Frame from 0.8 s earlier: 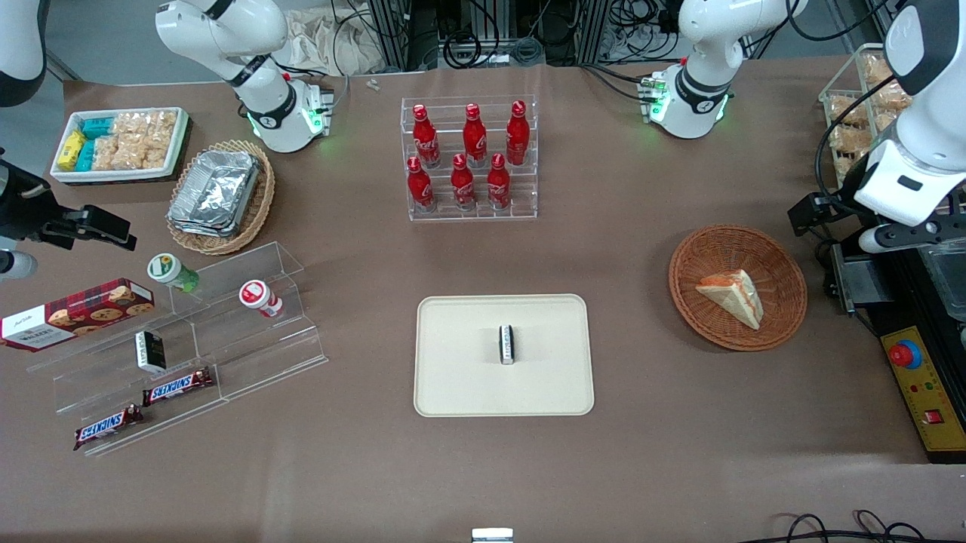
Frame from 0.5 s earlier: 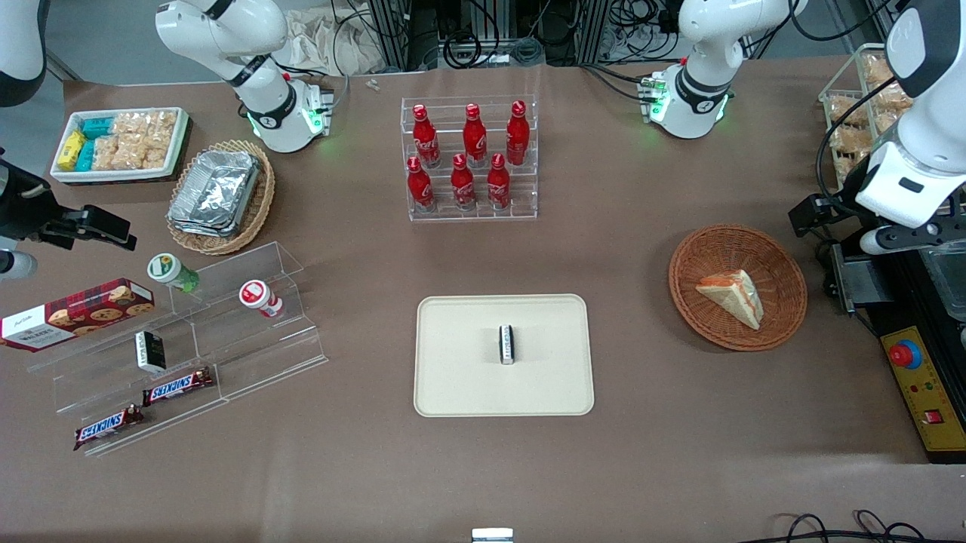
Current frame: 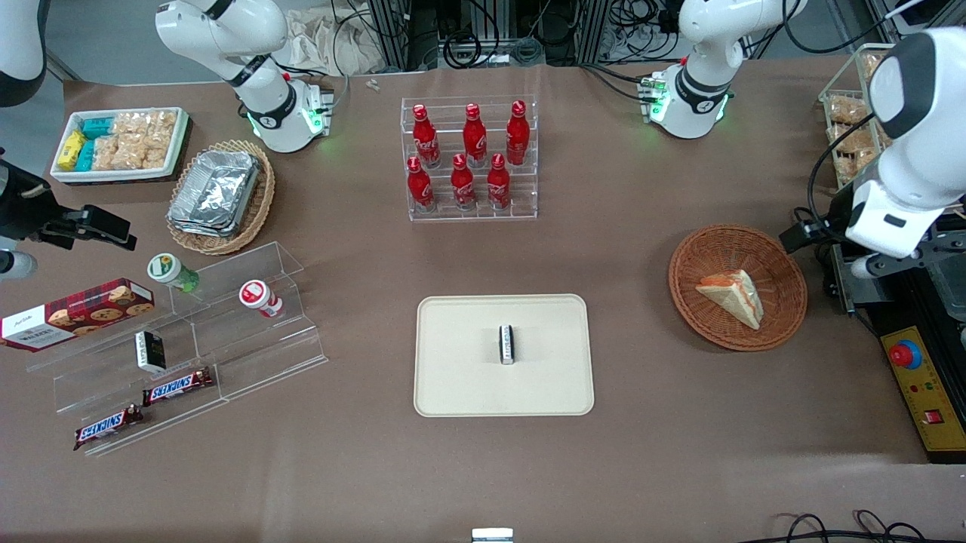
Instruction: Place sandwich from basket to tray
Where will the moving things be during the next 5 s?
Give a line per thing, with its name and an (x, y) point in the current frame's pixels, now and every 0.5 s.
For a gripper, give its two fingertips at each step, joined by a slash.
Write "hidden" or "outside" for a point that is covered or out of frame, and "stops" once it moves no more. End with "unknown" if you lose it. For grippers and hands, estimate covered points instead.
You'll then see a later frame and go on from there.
wrapped triangular sandwich: (734, 296) (734, 296) (734, 296) (734, 296) (734, 296) (733, 296) (734, 298) (730, 301) (682, 296) (635, 291) (605, 305)
gripper: (787, 250)/(838, 235) (761, 282)/(796, 258) (744, 297)/(773, 270) (739, 301)/(766, 273) (732, 306)/(757, 278) (727, 308)/(750, 280) (728, 301)/(738, 289) (742, 294)/(747, 289) (777, 268)/(785, 264) (661, 261)/(670, 259) (557, 304)/(565, 303)

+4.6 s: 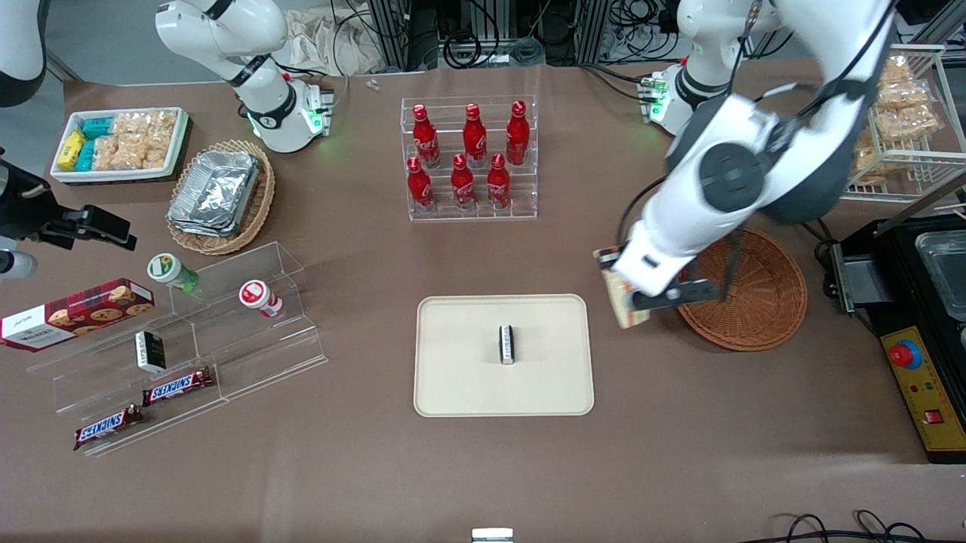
wrapped triangular sandwich: (622, 290) (599, 311) (575, 333) (565, 342) stops
gripper: (620, 271)/(629, 270) (557, 310)/(564, 309) (556, 331)/(564, 331) (551, 335)/(577, 334) (570, 336)/(616, 328) (678, 305)/(730, 291) (705, 251)/(756, 243) (764, 264)/(816, 254) (780, 280)/(833, 270) (792, 275)/(847, 264) (803, 276)/(858, 263)

